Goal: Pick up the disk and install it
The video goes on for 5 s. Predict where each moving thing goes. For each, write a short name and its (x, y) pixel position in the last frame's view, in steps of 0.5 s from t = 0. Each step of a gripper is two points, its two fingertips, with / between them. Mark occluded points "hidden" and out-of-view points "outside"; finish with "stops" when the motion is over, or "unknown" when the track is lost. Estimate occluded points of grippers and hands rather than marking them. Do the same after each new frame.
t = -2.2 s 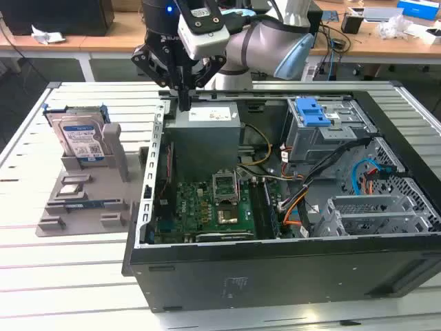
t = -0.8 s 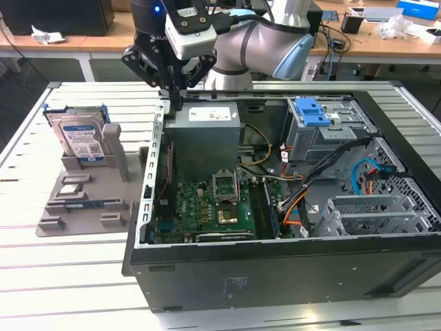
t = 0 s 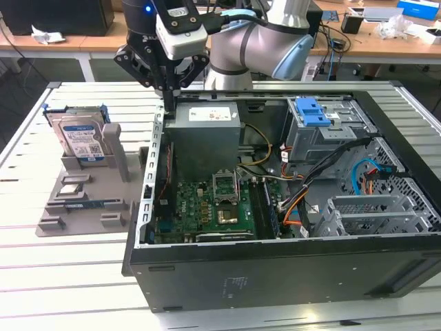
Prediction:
black two-finger gripper: (167, 111)/(173, 110) (161, 111)/(167, 110) (156, 111)/(162, 110) (151, 111)/(157, 110) (145, 112)/(151, 110) (141, 112)/(146, 110) (135, 112)/(141, 110) (130, 112)/(135, 110) (125, 112)/(131, 111) (120, 112)/(126, 111) (116, 112)/(121, 111)

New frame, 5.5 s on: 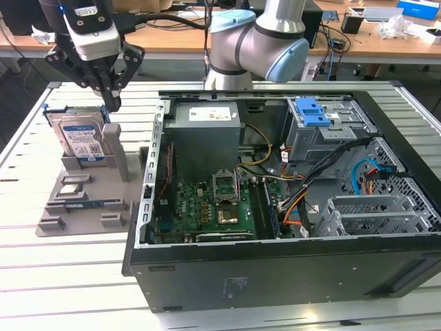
black two-finger gripper: (111, 112)/(116, 111) (105, 112)/(110, 111) (101, 112)/(106, 111) (96, 112)/(102, 111) (91, 112)/(97, 111) (87, 112)/(93, 111) (84, 112)/(89, 111) (79, 113)/(85, 111) (74, 113)/(80, 112) (70, 113)/(76, 112) (67, 113)/(73, 112)

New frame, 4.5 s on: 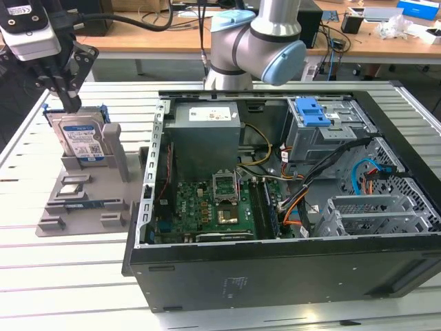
black two-finger gripper: (70, 113)/(76, 112) (67, 113)/(73, 112) (64, 113)/(70, 112) (62, 113)/(68, 112) (59, 113)/(65, 112) (55, 113)/(61, 112) (50, 113)/(56, 112) (47, 113)/(52, 112) (43, 113)/(48, 112) (39, 113)/(44, 112) (35, 113)/(41, 112)

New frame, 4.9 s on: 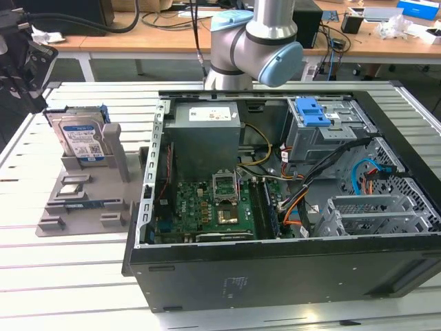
black two-finger gripper: (36, 113)/(41, 112) (32, 113)/(37, 112) (28, 113)/(33, 112) (24, 114)/(30, 112) (20, 114)/(26, 112) (16, 114)/(22, 112) (13, 113)/(18, 112) (9, 113)/(15, 112) (6, 113)/(11, 111) (5, 111)/(11, 109) (9, 106)/(15, 105)

